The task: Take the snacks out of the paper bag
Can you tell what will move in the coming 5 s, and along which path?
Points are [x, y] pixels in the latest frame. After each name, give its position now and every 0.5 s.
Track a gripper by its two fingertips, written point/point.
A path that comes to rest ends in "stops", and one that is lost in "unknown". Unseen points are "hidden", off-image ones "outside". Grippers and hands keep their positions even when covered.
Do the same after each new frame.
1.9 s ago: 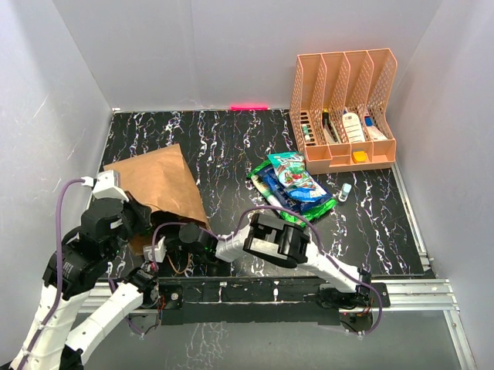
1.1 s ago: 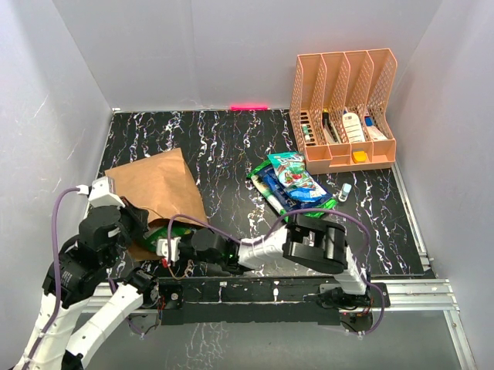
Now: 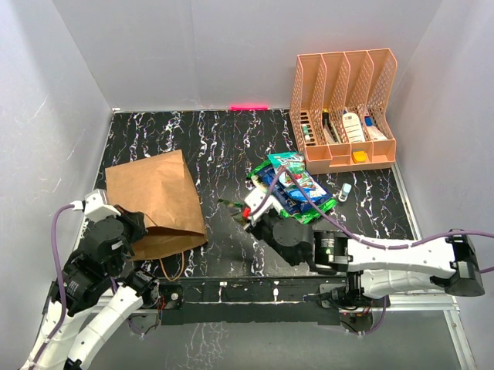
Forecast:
brown paper bag: [157, 204] [158, 204] [159, 204] [161, 204] [162, 204] [169, 203] [171, 205] [171, 206] [171, 208] [167, 204] [166, 202]
green and yellow snack packet: [237, 212] [241, 214] [246, 216] [250, 219] [254, 221] stops
robot's left gripper: [141, 212]/[141, 212] [139, 213]/[139, 213] [139, 213]/[139, 213] [139, 213]/[139, 213] [148, 210]/[148, 210] [171, 199]/[171, 199] [174, 194]/[174, 194] [177, 199]/[177, 199] [179, 200]/[179, 200] [195, 200]/[195, 200] [188, 206]/[188, 206]
robot's right gripper: [243, 206]/[244, 205] [267, 209]/[268, 208] [242, 208]/[242, 208] [236, 212]/[236, 212] [235, 215]/[240, 204] [234, 244]/[240, 224] [191, 249]/[188, 234] [173, 222]/[169, 209] [179, 215]/[173, 203] [162, 204]/[157, 192] [168, 182]/[167, 175]

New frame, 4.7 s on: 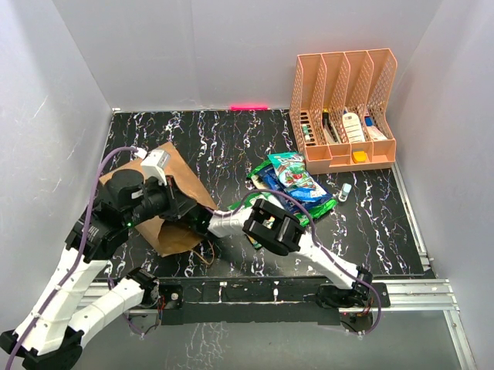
brown paper bag: [162, 199] [167, 203] [173, 207] [173, 205] [174, 202] [174, 202] [176, 202] [175, 195] [173, 196] [173, 198] [177, 202]
robot's left gripper: [196, 201]/[196, 201] [182, 207]/[182, 207] [168, 202]/[168, 202] [164, 196]/[164, 196] [173, 192]/[173, 192] [175, 194]/[175, 194] [182, 195]/[182, 195] [173, 205]/[173, 205] [158, 202]/[158, 202] [156, 194]/[156, 194] [165, 191]/[165, 191]
robot's right gripper: [160, 197]/[157, 185] [170, 181]/[170, 178] [170, 196]/[170, 196] [178, 224]/[178, 217] [174, 230]/[180, 216] [158, 208]/[169, 194] [150, 193]/[165, 179] [159, 174]/[171, 165] [171, 174]/[171, 173] [164, 198]/[165, 198] [152, 194]/[164, 182]

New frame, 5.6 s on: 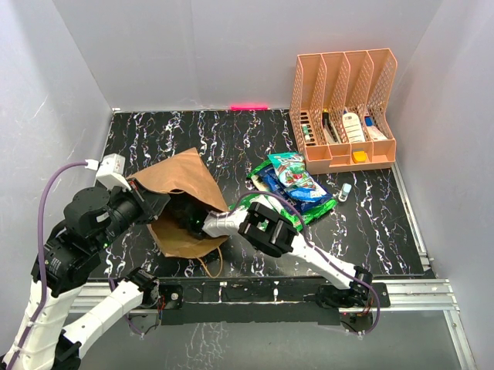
brown paper bag: [180, 203] [177, 200] [174, 204] [179, 207] [179, 208] [169, 207] [171, 212] [187, 204] [186, 184] [165, 190] [146, 202]
small red snack packet: hidden hidden hidden hidden [168, 228] [178, 224] [215, 215] [253, 184] [271, 176] [262, 183] [250, 190]
robot's left gripper: [169, 195]/[169, 195] [163, 197]/[163, 197] [157, 196]/[157, 196] [156, 194]/[156, 194] [156, 193]/[156, 193] [152, 192]/[152, 192] [150, 165]/[150, 165] [159, 142]/[159, 142] [148, 126]/[148, 126] [117, 161]/[117, 161] [105, 193]/[105, 193]
robot's right gripper: [163, 184]/[179, 173] [174, 177]/[176, 176] [171, 194]/[171, 194] [166, 215]/[166, 214] [169, 232]/[169, 231] [178, 221]/[178, 220] [215, 205]/[216, 205] [257, 171]/[257, 171] [275, 167]/[275, 167] [263, 176]/[263, 176] [248, 186]/[249, 185]

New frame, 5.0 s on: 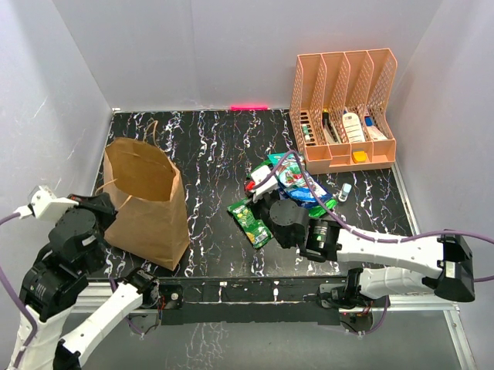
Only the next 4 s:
brown paper bag: [144, 203] [140, 208] [131, 218] [127, 220] stops
small red snack packet: [249, 190] [246, 198] [247, 196] [245, 196] [242, 195] [255, 209] stops
robot's left gripper: [105, 193]/[105, 193] [100, 218]/[102, 214] [85, 222]/[96, 207] [45, 220]/[65, 200] [61, 172]/[95, 160] [75, 164]/[109, 156] [77, 163]/[111, 156] [91, 140]/[126, 134] [82, 109]/[121, 105]
robot's right gripper: [248, 186]/[249, 185] [247, 188]/[247, 188] [249, 183]/[250, 183] [246, 182]/[246, 182] [245, 181]/[245, 181] [269, 201]/[270, 201] [273, 204]/[295, 209] [296, 137]/[327, 139] [338, 87]/[371, 84]

